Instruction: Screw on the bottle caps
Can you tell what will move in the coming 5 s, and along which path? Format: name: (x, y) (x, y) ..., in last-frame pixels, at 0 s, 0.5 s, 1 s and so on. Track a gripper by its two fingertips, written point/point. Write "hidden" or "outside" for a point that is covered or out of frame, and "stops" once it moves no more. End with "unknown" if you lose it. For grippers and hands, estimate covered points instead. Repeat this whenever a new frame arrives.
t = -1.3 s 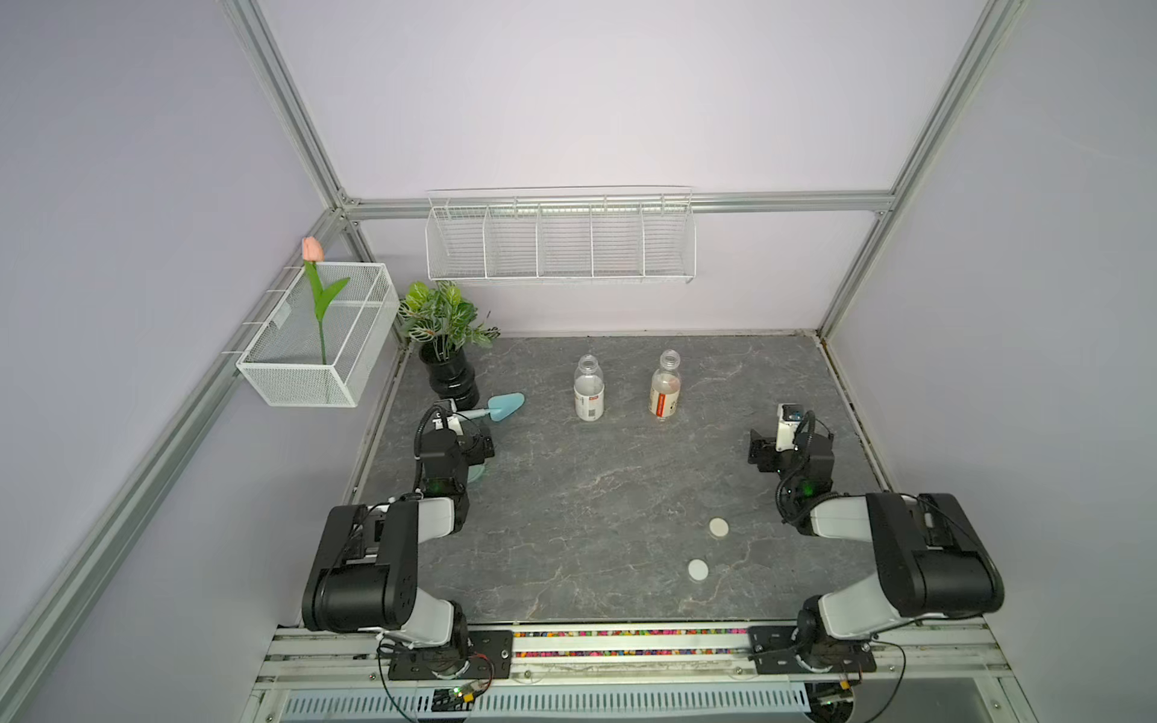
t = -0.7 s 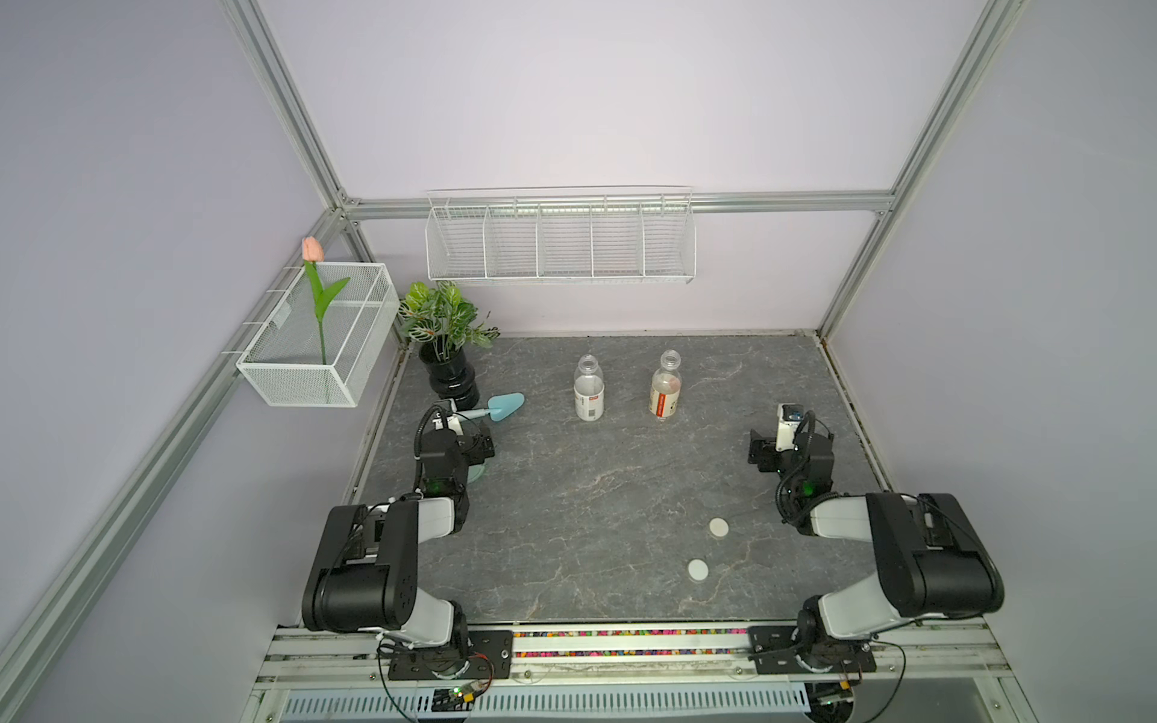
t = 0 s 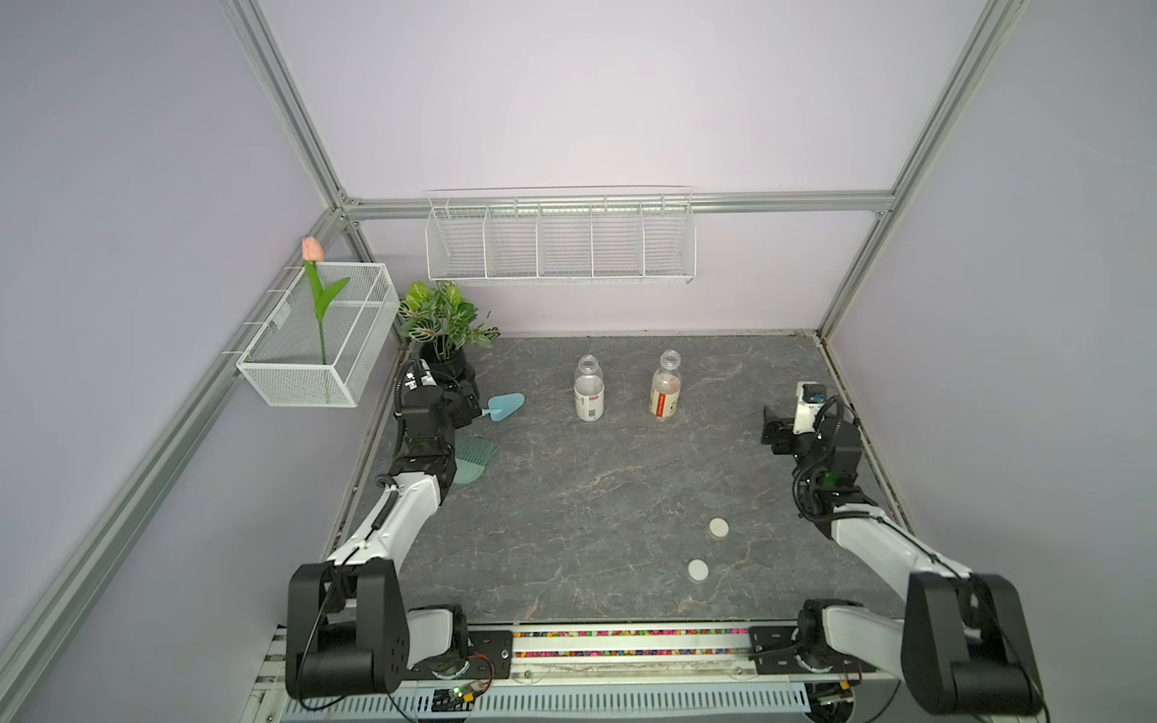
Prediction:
robot's left gripper: (418, 402)/(463, 386) (437, 406)/(476, 386) (488, 421)/(526, 407) (520, 430)/(560, 425) (520, 441)/(561, 436) (524, 447)/(563, 444) (505, 443)/(548, 440) stops
robot's right gripper: (764, 408)/(806, 408) (826, 373)/(869, 390) (749, 360)/(787, 372) (661, 342)/(701, 339) (648, 363)/(686, 357) (652, 369)/(676, 365) (654, 376)/(673, 371) (647, 383)/(683, 370) (645, 371)/(686, 364) (645, 369)/(665, 366) (652, 378)/(668, 374)

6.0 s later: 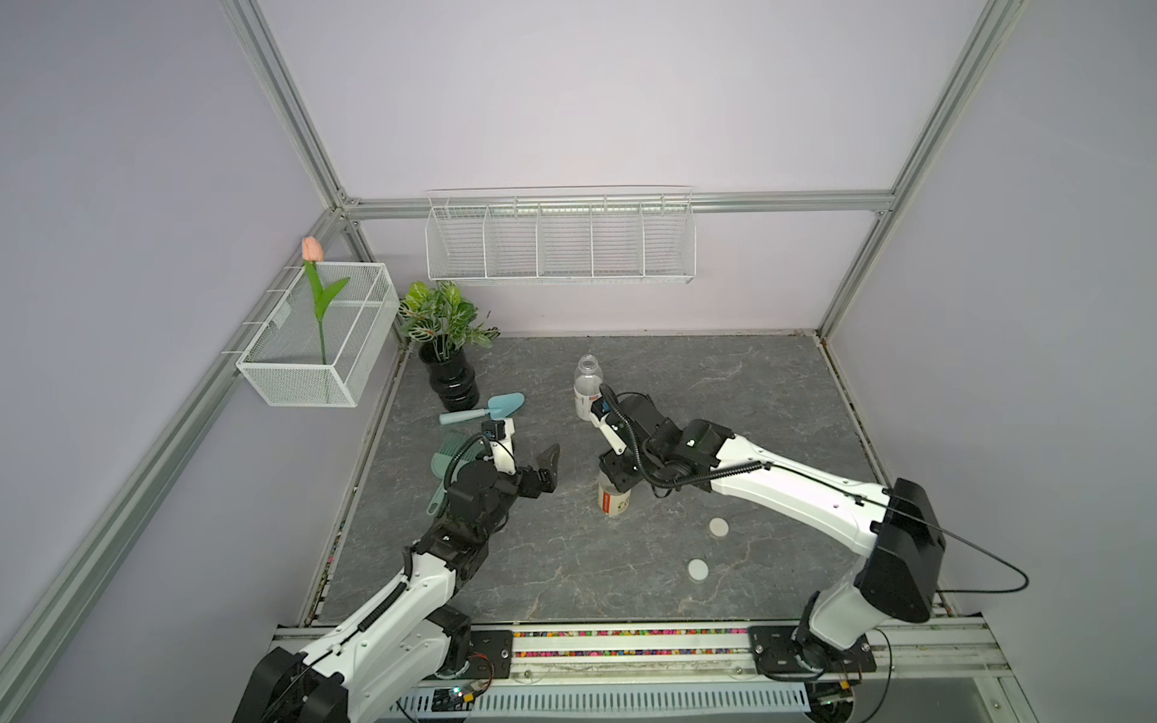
clear bottle with orange label: (615, 483) (615, 483) (615, 483) (615, 483) (615, 483) (615, 483) (615, 483) (616, 480) (624, 472) (629, 450) (629, 450)
robot's left gripper: (514, 443)/(556, 446) (517, 442)/(559, 448) (526, 448)/(564, 453) (530, 467)/(569, 474) (552, 499)/(587, 517) (578, 461)/(609, 490) (592, 456)/(623, 490) (598, 461)/(628, 492) (614, 457)/(640, 485) (629, 449)/(646, 469) (634, 445)/(648, 467)
robot's right gripper: (602, 467)/(618, 455) (603, 474)/(633, 455) (671, 497)/(704, 482) (716, 517)/(753, 520) (710, 513)/(746, 520) (715, 511)/(751, 519) (706, 519)/(739, 526) (702, 521)/(737, 527) (704, 525)/(739, 530) (695, 509)/(729, 513) (701, 508)/(735, 512)

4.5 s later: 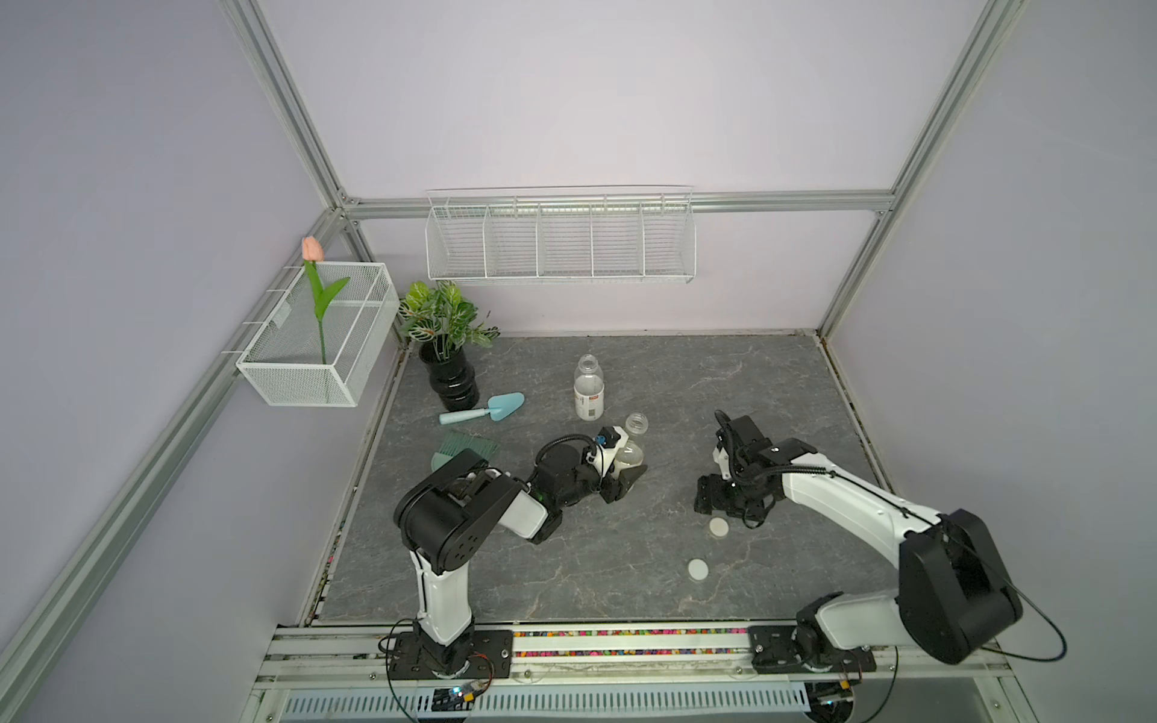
clear bottle with orange label: (629, 450) (629, 450) (633, 465) (633, 466) (631, 466) (631, 468) (638, 473) (644, 481) (663, 470) (657, 456) (633, 445)
cream bottle cap: (718, 528) (718, 528) (718, 528) (718, 528) (718, 528) (718, 528) hidden hidden (692, 490) (662, 523) (638, 547)
robot's left gripper: (629, 449)/(646, 469) (634, 445)/(648, 467) (640, 461)/(652, 481) (638, 463)/(651, 484) (635, 464)/(648, 485) (635, 465)/(648, 486) (633, 469)/(646, 490) (646, 479)/(655, 501) (670, 468)/(677, 491) (677, 458)/(687, 480) (635, 438)/(649, 456)
robot's right gripper: (695, 509)/(729, 513) (701, 508)/(735, 512) (701, 525)/(732, 527) (708, 535)/(737, 536) (709, 532)/(733, 531) (711, 530)/(734, 529) (712, 513)/(732, 512) (704, 483)/(724, 482) (698, 465)/(719, 463) (717, 477)/(741, 475) (702, 522)/(729, 520)

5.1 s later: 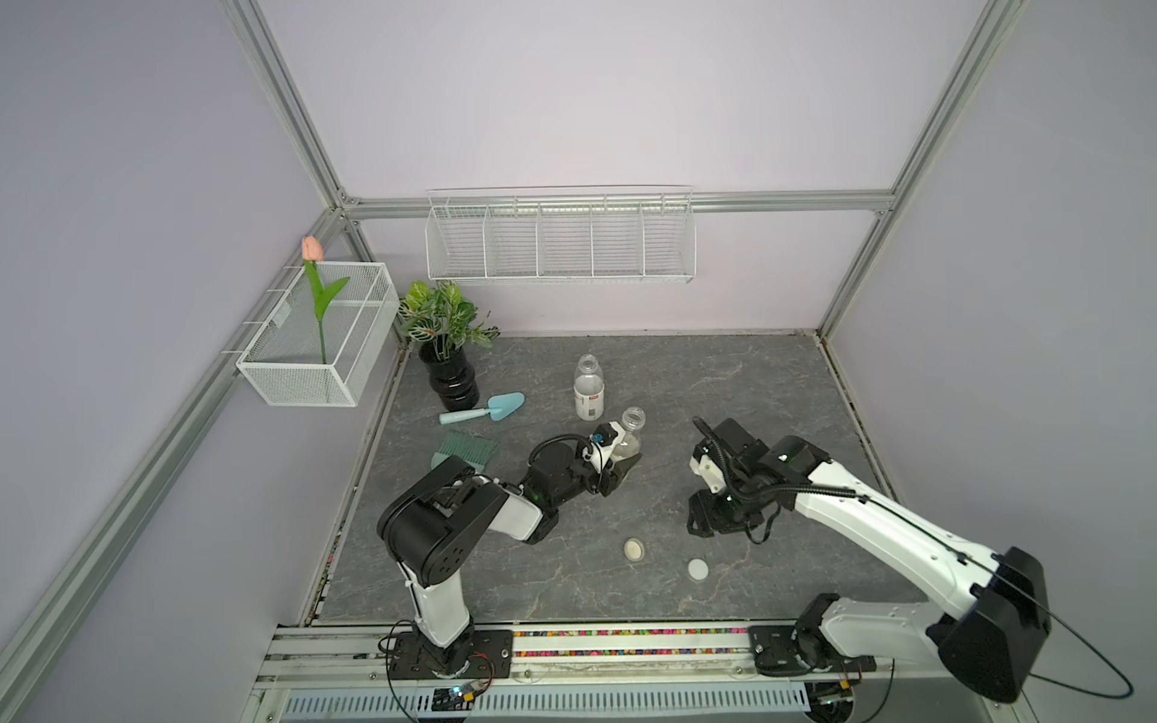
clear bottle with orange label: (624, 443) (597, 447) (587, 448) (589, 448) (593, 448) (622, 447) (651, 467) (654, 469) (652, 472) (647, 476) (644, 479)
cream bottle cap: (634, 549) (636, 565) (636, 572) (637, 573) (642, 573) (690, 531) (730, 471) (694, 455) (679, 454) stops
robot's left gripper: (625, 439)/(640, 457) (587, 448)/(606, 461) (582, 446)/(602, 458) (585, 445)/(605, 458) (590, 445)/(609, 458) (622, 441)/(639, 455) (654, 463)/(669, 482) (658, 464)/(674, 487) (656, 461)/(676, 490) (641, 460)/(668, 496) (622, 455)/(653, 491)
robot's right gripper: (690, 530)/(716, 526) (630, 560)/(661, 546) (637, 566)/(657, 556) (642, 573)/(659, 565) (648, 571)/(654, 569) (692, 533)/(694, 533) (740, 470)/(742, 471) (696, 449)/(699, 450) (684, 457)/(686, 457) (687, 459)/(690, 459) (700, 453)/(702, 453)

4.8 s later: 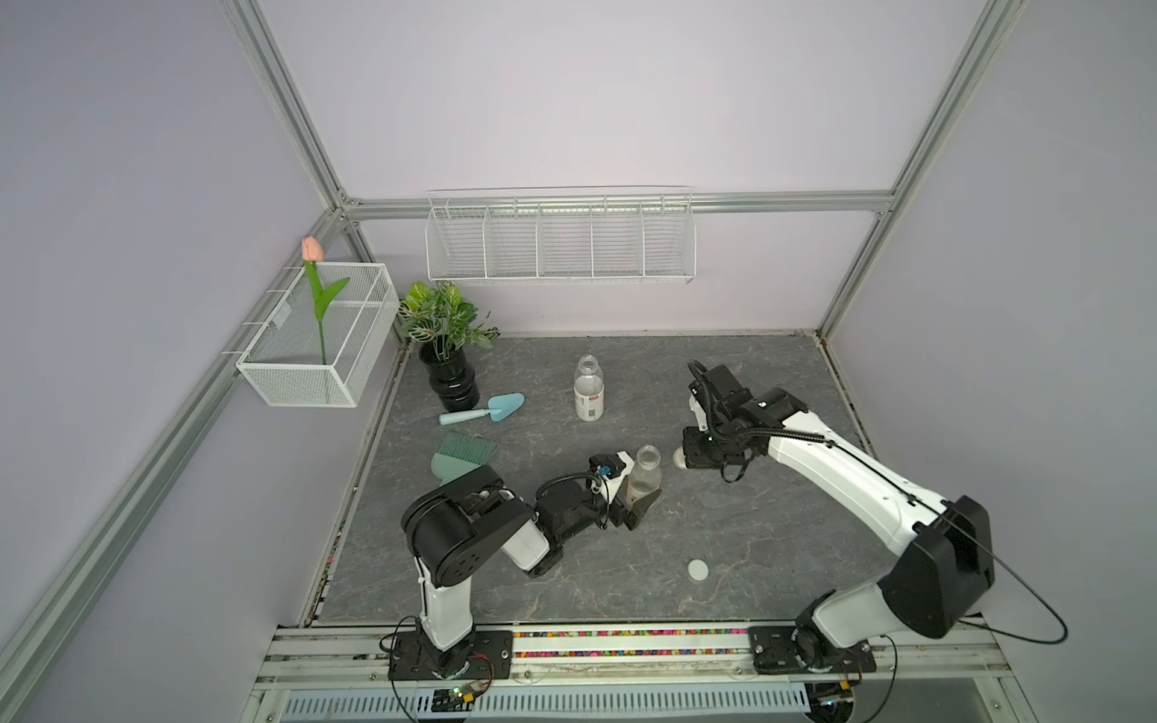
cream bottle cap: (682, 457) (685, 436) (688, 415) (685, 414) (680, 419) (675, 420) (669, 418) (663, 416) hidden hidden hidden
robot's left gripper: (630, 457)/(660, 492) (606, 437)/(643, 469) (615, 390)/(656, 417) (643, 408)/(673, 427) (665, 410)/(680, 420) (664, 413)/(677, 422) (667, 418)/(674, 422) (658, 414)/(663, 417) (654, 470)/(656, 480) (674, 501)/(674, 509) (671, 501)/(672, 509)
robot's right gripper: (691, 459)/(694, 459) (711, 435)/(713, 435) (700, 408)/(702, 407) (688, 417)/(690, 416) (682, 424)/(684, 424) (680, 424)/(682, 423) (677, 421)/(680, 420) (668, 430)/(693, 422) (666, 472)/(683, 477) (664, 503)/(677, 514) (666, 515)/(675, 522)

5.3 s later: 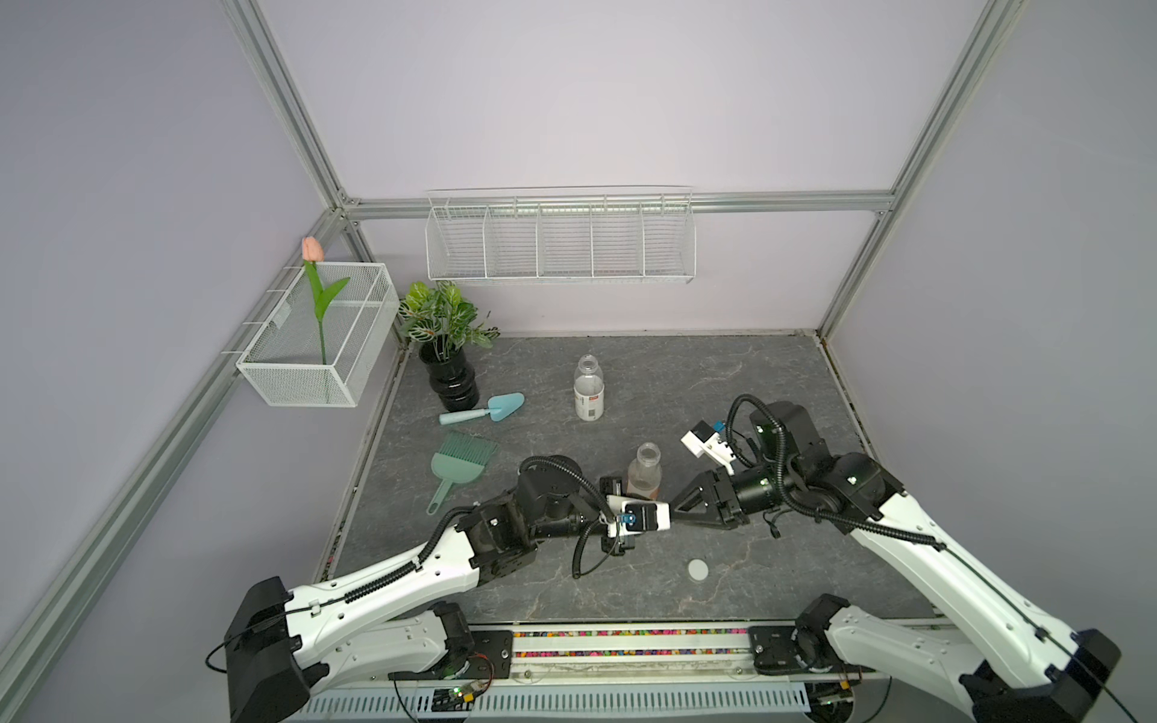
cream bottle cap: hidden hidden hidden (702, 450) (687, 434) (679, 436) (672, 438) (665, 439) (665, 437) (678, 436) (680, 443)
robot's left gripper: (673, 507)/(674, 515) (674, 501)/(675, 514) (658, 467)/(673, 530) (604, 433)/(648, 467) (601, 456)/(640, 485) (619, 459)/(654, 489) (627, 458)/(661, 490) (637, 459)/(669, 491) (656, 457)/(678, 484) (667, 462)/(683, 487) (676, 461)/(691, 488)
robot's right gripper: (665, 514)/(674, 519) (667, 512)/(673, 516) (678, 502)/(688, 503) (696, 450)/(710, 444) (678, 440)/(692, 433) (670, 440)/(685, 432) (663, 440)/(678, 434) (661, 441)/(675, 435) (658, 439)/(673, 433) (671, 439)/(686, 432) (670, 448)/(684, 439)

